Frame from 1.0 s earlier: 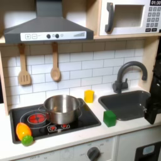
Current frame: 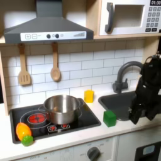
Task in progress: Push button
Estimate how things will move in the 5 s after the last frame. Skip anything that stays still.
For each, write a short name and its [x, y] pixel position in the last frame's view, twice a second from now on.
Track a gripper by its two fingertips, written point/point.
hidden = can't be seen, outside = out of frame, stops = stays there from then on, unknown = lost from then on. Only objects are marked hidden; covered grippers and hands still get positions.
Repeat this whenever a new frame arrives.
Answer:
gripper: [134, 120]/[147, 116] [123, 116]/[126, 115] [111, 104]/[111, 104] [96, 89]/[96, 89] [86, 75]/[86, 75] [78, 66]/[78, 66] [70, 57]/[70, 57] [65, 50]/[65, 50] [62, 44]/[62, 44] [57, 38]/[57, 38] [56, 36]/[56, 36]

